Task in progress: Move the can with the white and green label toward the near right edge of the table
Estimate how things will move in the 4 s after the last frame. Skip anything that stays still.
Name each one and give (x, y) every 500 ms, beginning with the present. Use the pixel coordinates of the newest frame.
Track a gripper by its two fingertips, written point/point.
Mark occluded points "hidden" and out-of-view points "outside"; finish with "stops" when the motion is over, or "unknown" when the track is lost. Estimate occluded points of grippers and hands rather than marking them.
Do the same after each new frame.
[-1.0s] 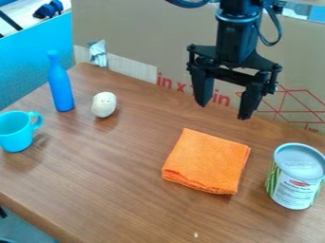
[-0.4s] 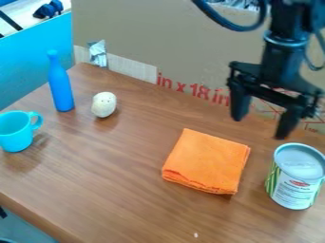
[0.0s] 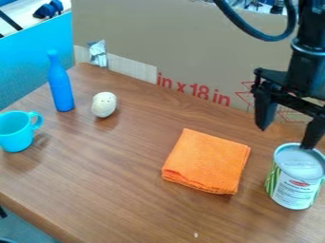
can with white and green label: (296, 176) (296, 176) (296, 176) (296, 176) (293, 195) (290, 218) (288, 233) (288, 234) (288, 235)
black robot gripper: (263, 130)/(305, 149) (301, 157)/(322, 177) (302, 166)/(323, 188) (289, 163)/(323, 184) (280, 182)/(322, 203) (273, 206)/(319, 228) (258, 210)/(308, 233) (232, 182)/(284, 208) (217, 165)/(270, 193)

